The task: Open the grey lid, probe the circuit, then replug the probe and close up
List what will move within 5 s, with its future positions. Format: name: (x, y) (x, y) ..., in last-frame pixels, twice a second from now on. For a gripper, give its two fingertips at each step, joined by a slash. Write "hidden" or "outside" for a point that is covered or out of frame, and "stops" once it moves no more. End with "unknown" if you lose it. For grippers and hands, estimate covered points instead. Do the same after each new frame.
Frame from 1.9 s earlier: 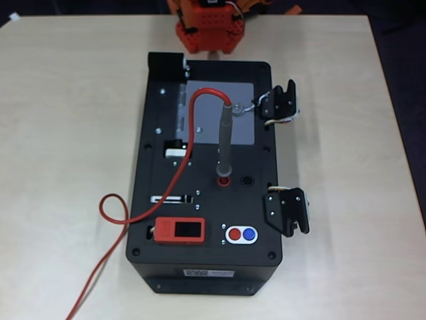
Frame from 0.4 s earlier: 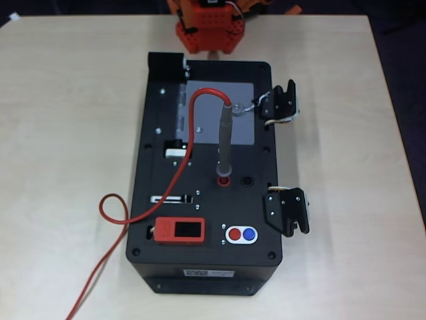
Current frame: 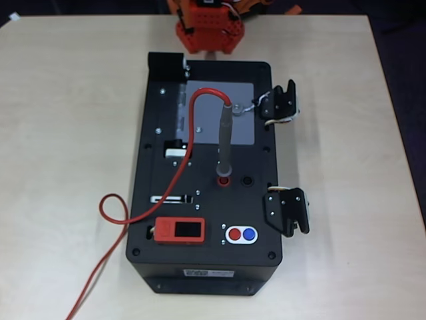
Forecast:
red robot gripper: outside outside outside outside outside (239, 98)/(248, 94) (236, 110)/(248, 95) (242, 102)/(256, 85) (247, 113)/(258, 99) (250, 117)/(258, 105) (252, 113)/(257, 107)

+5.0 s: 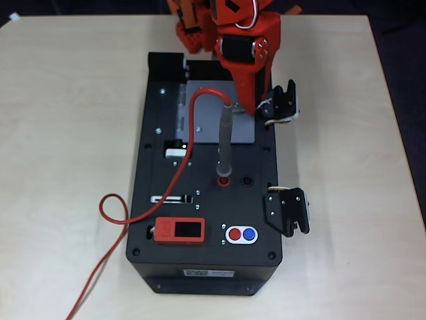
grey hinged lid: (218, 111) (206, 101) (193, 91) (167, 88) (154, 89) stops
red robot gripper: (252, 113)/(257, 107) (215, 96)/(223, 88) (178, 78)/(189, 70) (132, 71)/(143, 69) (82, 78)/(110, 80) (87, 83)/(128, 87) (154, 105)/(193, 106) (209, 132)/(246, 128) (217, 143)/(254, 142) (207, 153)/(239, 155) (196, 164)/(225, 167)

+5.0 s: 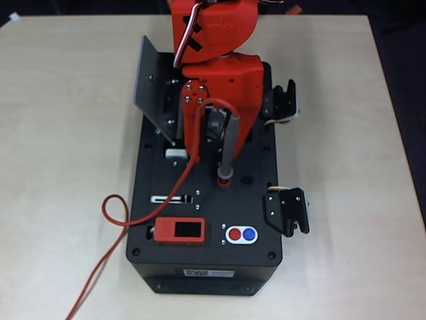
grey test probe: (229, 150) (227, 147) (226, 145) (230, 145) (230, 144) (227, 116) (223, 88) (220, 63) (213, 52) (209, 46) (208, 47)
red probe cable: (146, 217) (144, 216) (142, 215) (146, 217) (146, 219) (142, 205) (137, 191) (132, 179) (126, 171) stops
red robot gripper: (196, 164)/(225, 167) (204, 169)/(234, 169) (212, 174)/(242, 172) (222, 181)/(235, 179) (222, 181)/(234, 178) (219, 155)/(231, 153) (216, 129)/(229, 127) (212, 106)/(225, 105) (206, 96)/(218, 95) (201, 90)/(214, 89) (200, 90)/(212, 90)

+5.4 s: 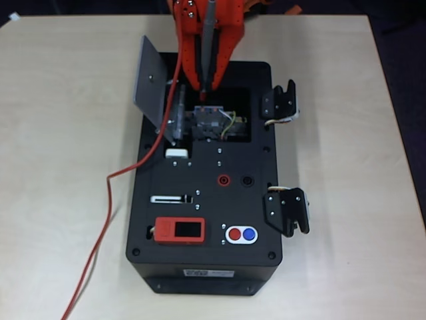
grey test probe: (206, 49) (204, 46) (202, 43) (203, 45) (204, 47) (206, 53) (208, 65) (207, 71) (207, 67) (198, 69) (195, 69)
red probe cable: (126, 169) (126, 169) (126, 169) (126, 169) (126, 169) (128, 172) (132, 179) (132, 181) (133, 182) (130, 184) (129, 184)
red robot gripper: (198, 91)/(211, 91) (196, 89)/(209, 89) (194, 87)/(206, 87) (195, 89)/(208, 89) (196, 90)/(209, 90) (197, 95)/(210, 95) (197, 104)/(210, 103) (196, 109)/(209, 109) (196, 107)/(210, 107) (188, 110)/(209, 109) (186, 111)/(208, 110)

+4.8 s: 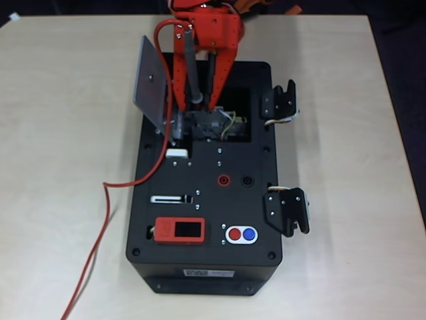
grey test probe: (192, 70) (199, 68) (205, 67) (216, 72) (232, 105) (248, 122) (253, 127) (251, 131) (250, 132) (252, 130) (253, 127)
red probe cable: (129, 185) (129, 184) (130, 183) (134, 185) (143, 205) (152, 211) (155, 212) (153, 217) (151, 217) (153, 214) (154, 213)
red robot gripper: (184, 111)/(208, 110) (188, 111)/(207, 110) (193, 110)/(206, 110) (203, 124)/(218, 124) (221, 160)/(236, 158) (239, 177)/(254, 175) (247, 179)/(262, 176) (248, 180)/(263, 177) (246, 179)/(261, 176) (247, 177)/(262, 174) (247, 175)/(262, 172)

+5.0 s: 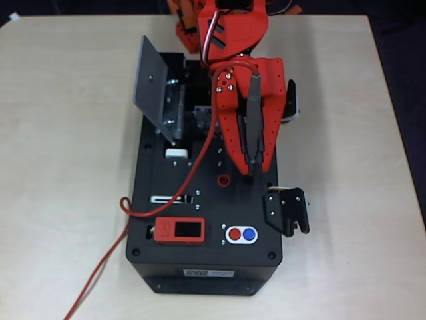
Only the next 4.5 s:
grey test probe: (253, 127) (250, 127) (250, 128) (249, 129) (249, 130) (248, 134) (249, 141) (257, 149) stops
red robot gripper: (247, 175)/(262, 172) (244, 175)/(259, 173) (244, 177)/(259, 174) (244, 178)/(259, 175) (243, 179)/(258, 176) (243, 182)/(257, 179) (243, 186)/(258, 184) (247, 192)/(262, 189) stops

